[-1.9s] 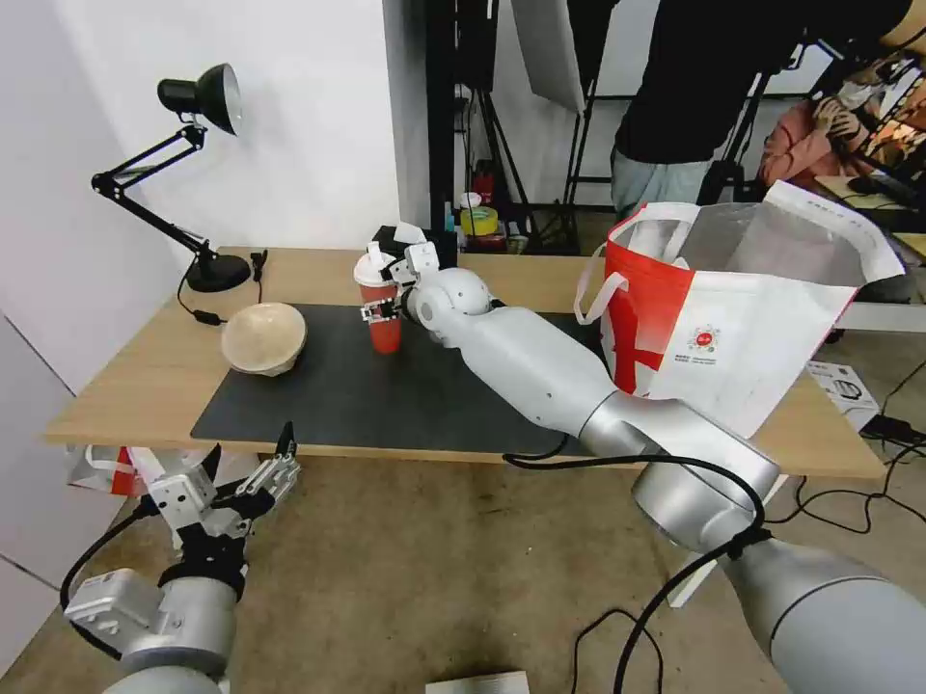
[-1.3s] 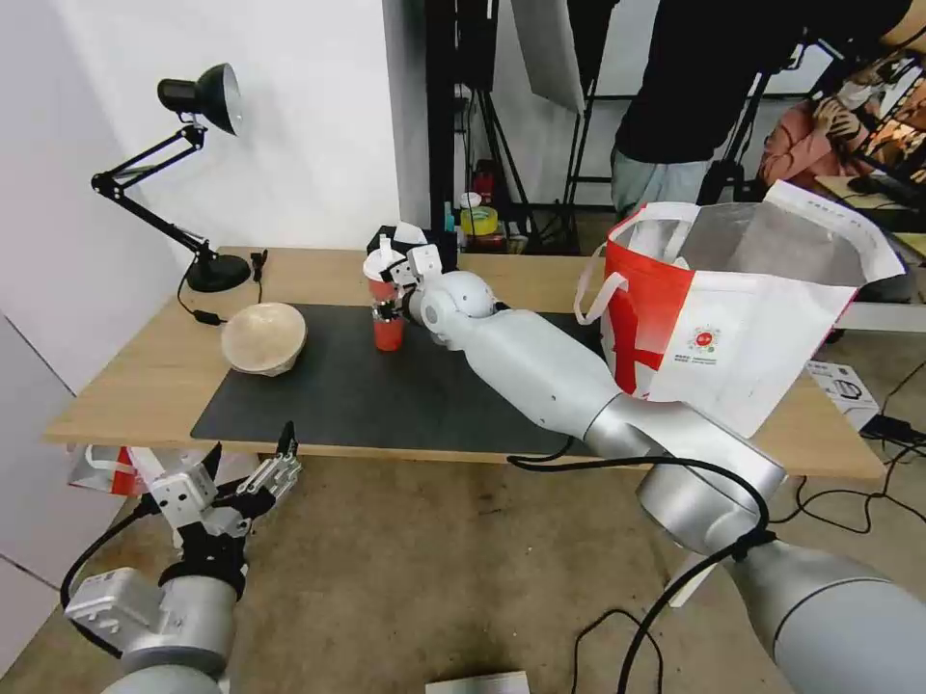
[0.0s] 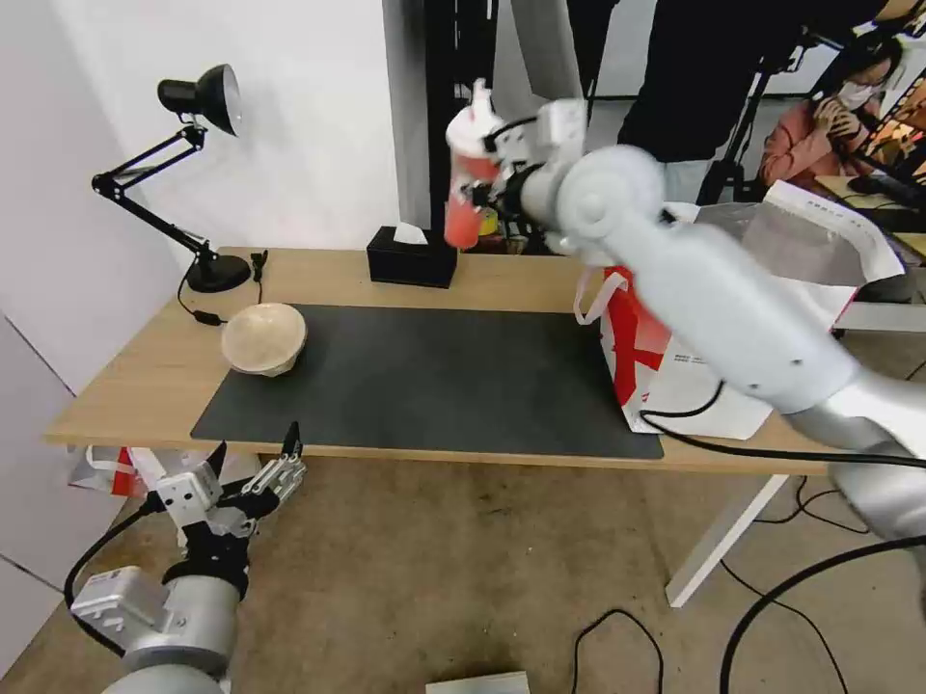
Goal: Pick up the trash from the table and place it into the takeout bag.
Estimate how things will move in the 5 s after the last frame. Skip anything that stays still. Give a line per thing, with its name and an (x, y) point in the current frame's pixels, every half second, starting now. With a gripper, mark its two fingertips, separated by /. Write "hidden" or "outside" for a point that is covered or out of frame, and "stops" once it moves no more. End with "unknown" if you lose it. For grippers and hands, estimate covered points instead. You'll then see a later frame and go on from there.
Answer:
red drink cup with white lid: (470, 173) (587, 116) (683, 128) (743, 152) (753, 182) (734, 218) (713, 248) (687, 255) hidden hidden hidden
robot's right gripper: (468, 187)/(466, 187) (576, 136)/(574, 136) (677, 148)/(675, 147) (730, 165)/(728, 165) (736, 201)/(734, 201) (721, 227)/(719, 227) (728, 236)/(699, 235) (738, 229)/(676, 226) (775, 218)/(705, 219) (796, 210)/(723, 212) (776, 168)/(704, 164)

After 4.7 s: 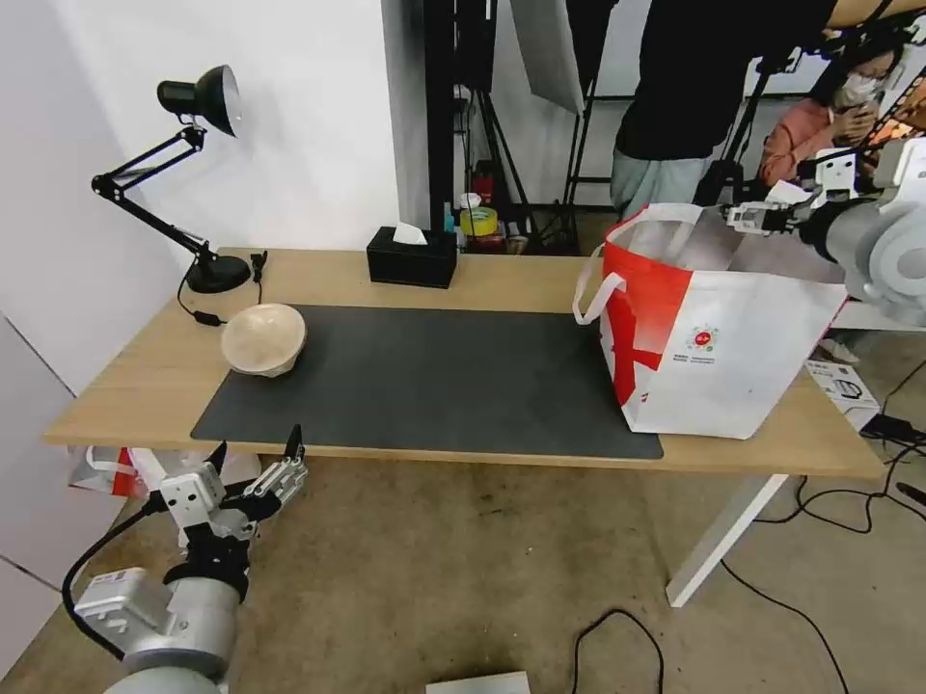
robot's right gripper: (797, 202)/(723, 203) (771, 155)/(697, 150) (710, 240)/(619, 247) (720, 366)/(620, 370) (694, 448)/(603, 448) (675, 485)/(589, 485) (675, 490)/(590, 488) (689, 482)/(602, 475) stops

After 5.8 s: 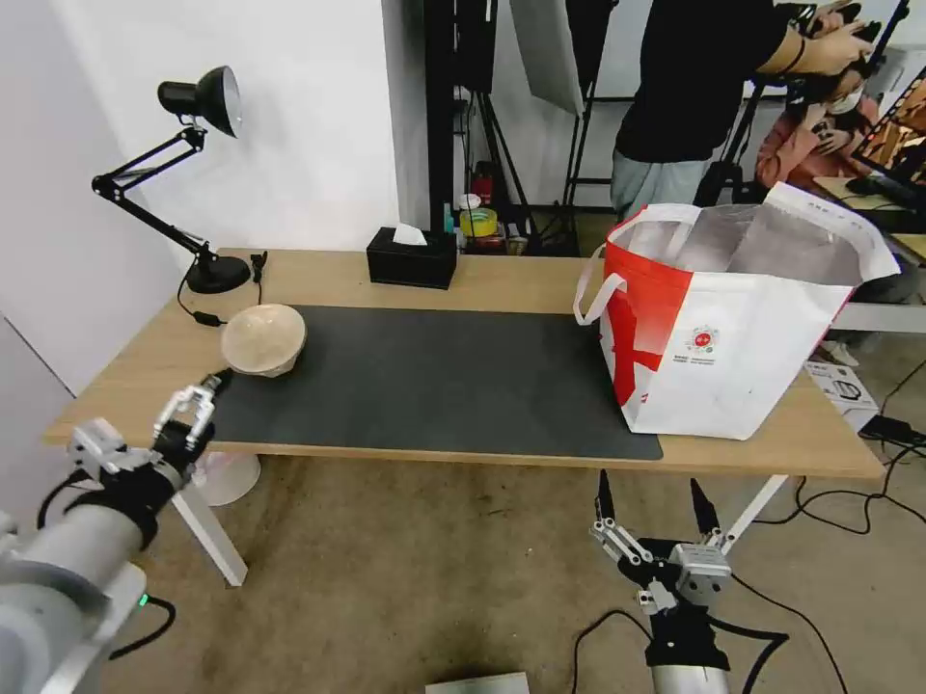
robot's left gripper: (217, 436)/(235, 376) (166, 400)/(189, 338) (176, 379)/(207, 320) (151, 374)/(176, 311) (140, 373)/(166, 312) (152, 380)/(179, 323) (179, 375)/(206, 321) (176, 367)/(203, 313) (185, 374)/(212, 321) (196, 369)/(218, 314) (218, 368)/(236, 311)

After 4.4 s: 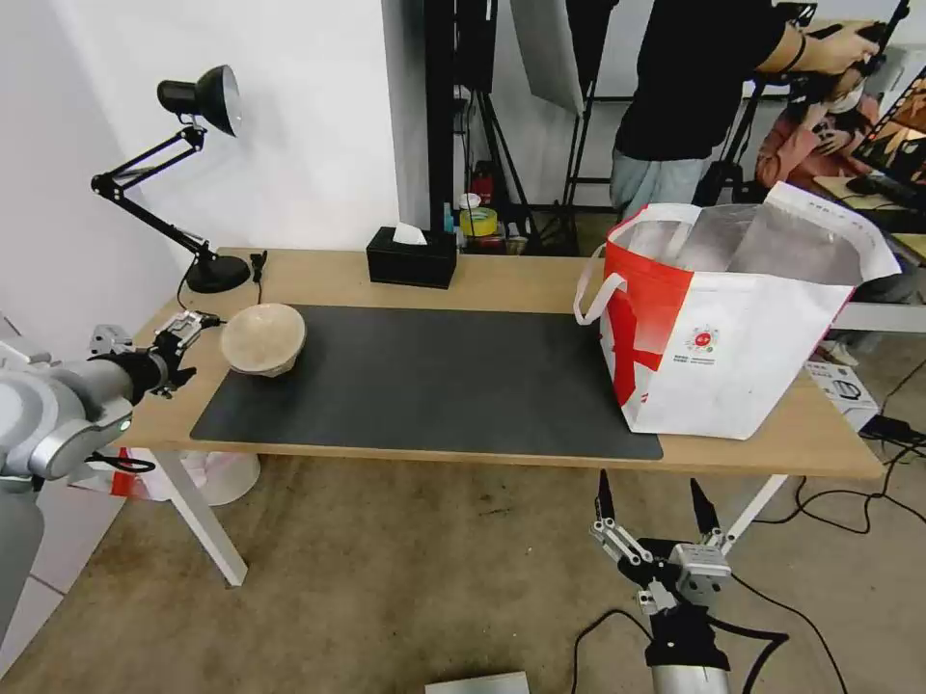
robot's left gripper: (194, 370)/(216, 315) (218, 369)/(236, 313) (235, 371)/(252, 315) (250, 375)/(268, 320) (251, 385)/(271, 332) (240, 390)/(261, 338) (248, 390)/(268, 338) (261, 381)/(281, 330) (265, 382)/(284, 332) (269, 375)/(287, 327) (277, 360)/(286, 338)

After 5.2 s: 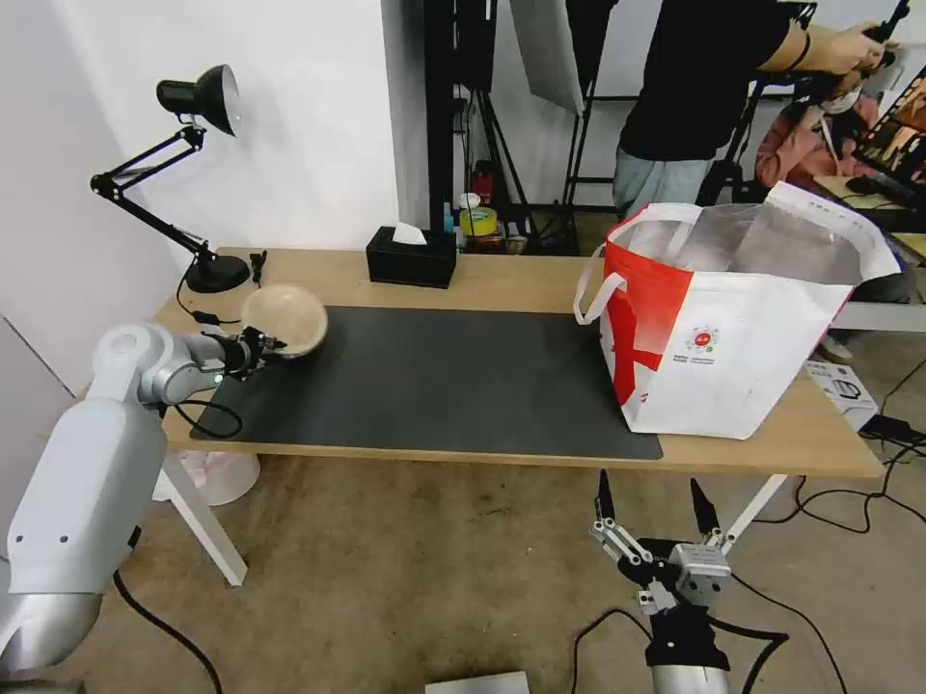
beige paper bowl: (284, 321) (295, 314) (314, 280) (353, 200) (410, 81) (487, 28) (572, 27) (647, 33) (676, 67) (706, 101) (715, 120)
robot's left gripper: (280, 354)/(284, 344) (280, 349)/(281, 348) (295, 308)/(295, 307) (337, 242)/(337, 241) (374, 155)/(374, 154) outside (557, 25)/(558, 24) (604, 65)/(605, 64) (651, 92)/(652, 91) (648, 140)/(649, 139) (659, 156)/(660, 155)

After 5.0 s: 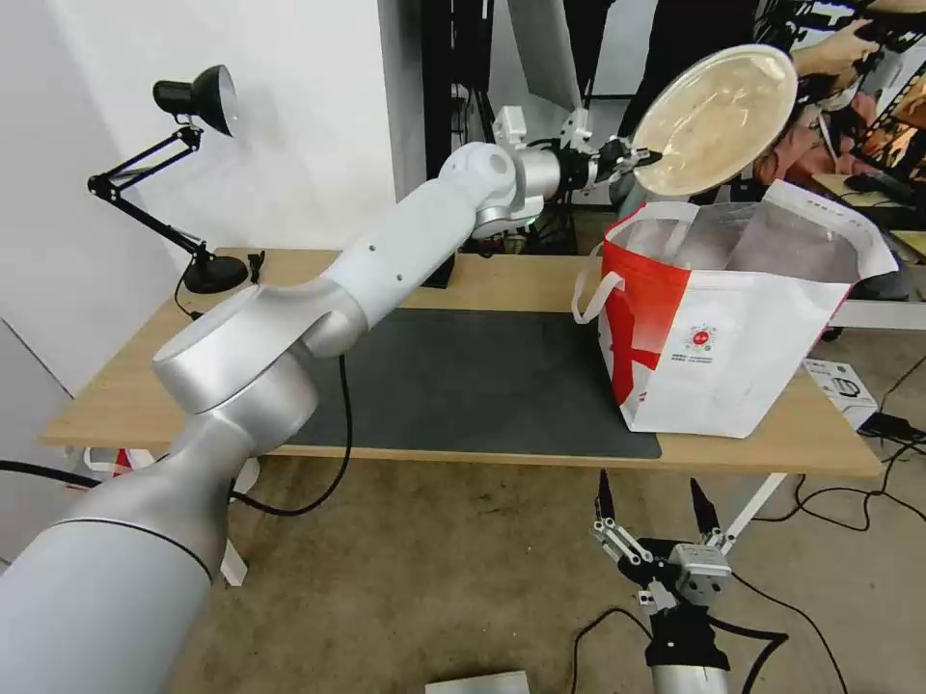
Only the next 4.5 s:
beige paper bowl: (715, 120) (714, 134) (713, 149) (705, 173) (697, 198) (684, 205) (682, 200) (668, 218) (657, 234) (657, 236)
robot's left gripper: (659, 156)/(660, 155) (647, 168)/(648, 168) (660, 185)/(660, 185) (660, 204)/(661, 204) (646, 225)/(647, 225) (634, 230)/(635, 230) (630, 226)/(631, 225) (616, 217)/(636, 206) (600, 206)/(641, 182) (634, 133)/(684, 98)

